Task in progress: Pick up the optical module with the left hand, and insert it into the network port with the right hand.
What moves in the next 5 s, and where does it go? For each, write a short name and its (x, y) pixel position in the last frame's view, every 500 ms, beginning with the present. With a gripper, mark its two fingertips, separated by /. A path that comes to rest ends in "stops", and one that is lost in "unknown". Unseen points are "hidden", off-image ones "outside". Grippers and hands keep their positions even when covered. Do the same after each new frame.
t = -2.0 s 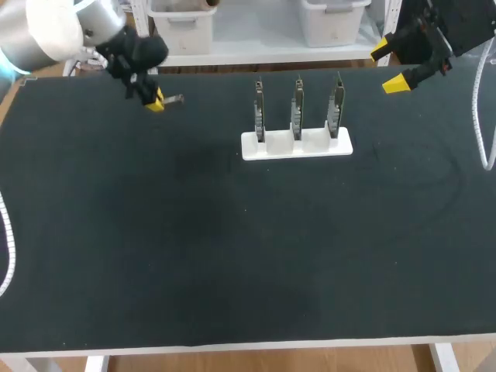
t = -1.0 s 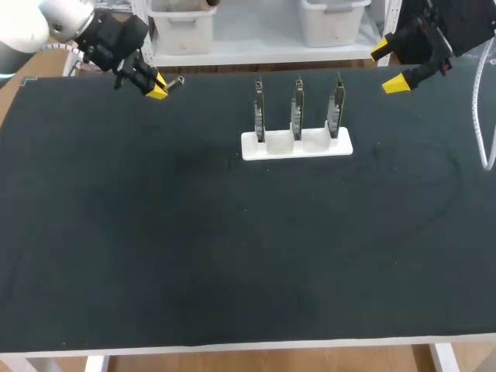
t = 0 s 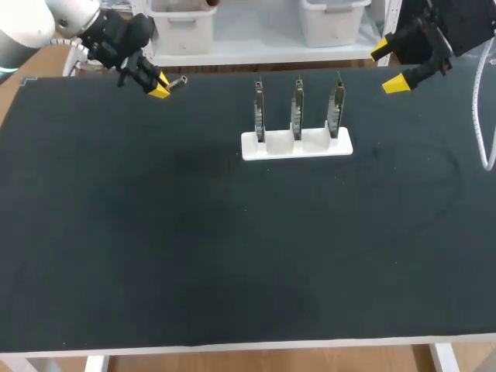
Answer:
silver optical module: (177, 83) (177, 83) (195, 76) (217, 66) (239, 57) (239, 55) (237, 55) (235, 60) (252, 70) (269, 59) (292, 57)
robot's left gripper: (168, 90)/(167, 94) (168, 90)/(166, 94) (194, 102)/(193, 105) (204, 67)/(203, 72) (241, 66)/(239, 71) (241, 63)/(239, 68) (241, 63)/(239, 68) (234, 74)/(232, 79) (249, 75)/(247, 80) (270, 71)/(269, 76) (292, 65)/(292, 71)

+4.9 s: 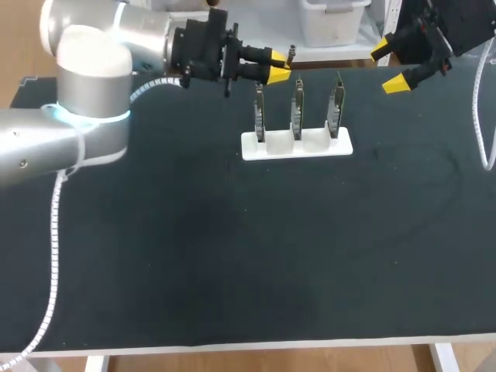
silver optical module: (290, 57) (301, 60) (306, 60) (323, 53) (341, 48) (352, 49) (360, 53) (366, 54) (370, 56) stops
robot's left gripper: (289, 66)/(288, 72) (304, 71)/(304, 77) (305, 70)/(305, 75) (322, 61)/(321, 67) (347, 54)/(346, 60) (351, 61)/(351, 67) (358, 66)/(358, 71) (365, 67)/(365, 72) (368, 69)/(368, 74) stops

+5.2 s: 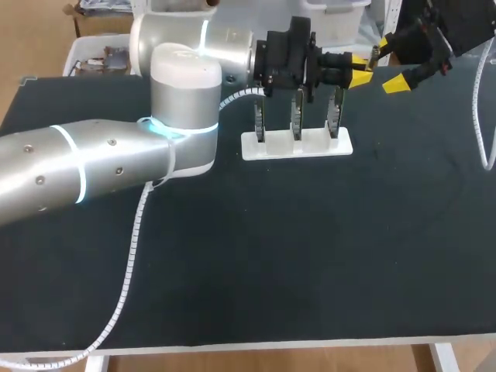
silver optical module: (373, 58) (371, 52) (369, 47) (361, 50) (359, 52) (360, 51) (355, 52) (354, 50) (354, 47) stops
robot's left gripper: (369, 69)/(369, 75) (369, 69)/(369, 74) (366, 55)/(366, 61) (357, 61)/(358, 67) (355, 63)/(356, 68) (356, 62)/(356, 67) (353, 63)/(354, 68) (349, 58)/(350, 63) stops

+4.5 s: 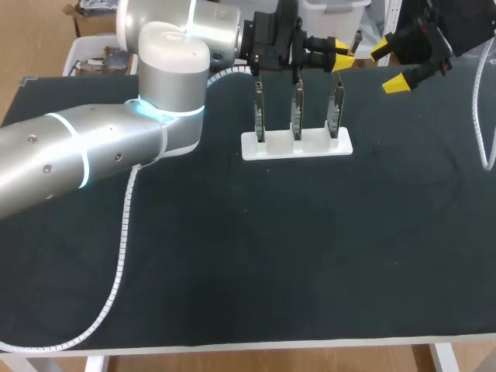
robot's left gripper: (352, 55)/(352, 60) (352, 55)/(352, 60) (352, 55)/(352, 60) (352, 55)/(352, 60) (352, 55)/(352, 60) (352, 55)/(352, 60) (352, 55)/(352, 60) (352, 56)/(352, 61) (351, 49)/(352, 65) (351, 40)/(352, 76) (342, 34)/(344, 67)
robot's right gripper: (384, 87)/(372, 58) (384, 87)/(372, 58) (380, 70)/(366, 36) (359, 63)/(345, 26) (357, 62)/(343, 26) (357, 62)/(343, 26) (353, 52)/(347, 36) (351, 45)/(349, 39) stops

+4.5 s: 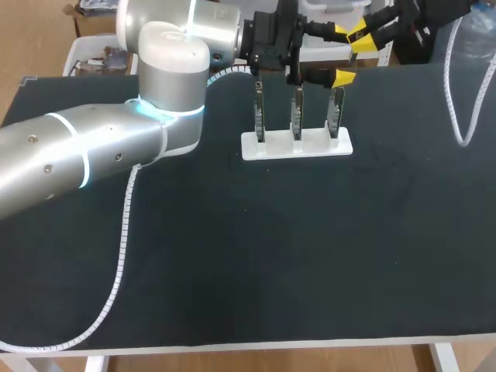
silver optical module: (356, 47) (356, 47) (356, 47) (356, 47) (356, 48) (356, 50) (356, 55) (355, 61) (354, 69) (350, 74) (350, 72)
robot's left gripper: (351, 40)/(352, 76) (342, 34)/(344, 67) (332, 42)/(336, 74) (328, 45)/(333, 77) (323, 46)/(329, 76) (320, 50)/(327, 79) stops
robot's right gripper: (351, 46)/(349, 40) (351, 46)/(349, 40) (351, 46)/(349, 40) (351, 46)/(349, 40) (351, 46)/(349, 40) (353, 55)/(351, 49) (353, 55)/(350, 51) (351, 58)/(347, 54) (351, 66)/(348, 61) (349, 72)/(346, 68) (347, 69)/(344, 65)

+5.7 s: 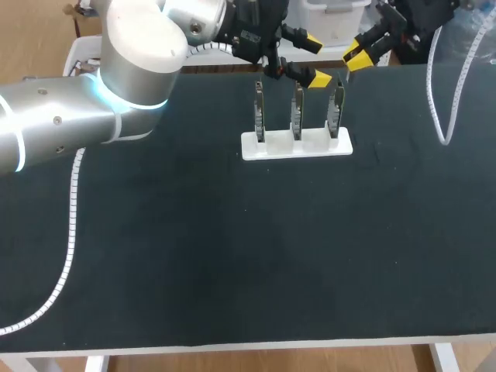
robot's right gripper: (347, 65)/(344, 61) (345, 69)/(342, 65) (343, 71)/(340, 67) (342, 68)/(339, 64) (340, 67)/(337, 63) (338, 69)/(335, 64) (342, 68)/(340, 64) (338, 63)/(336, 58) (343, 57)/(340, 52) (343, 61)/(340, 56) (347, 65)/(344, 60)

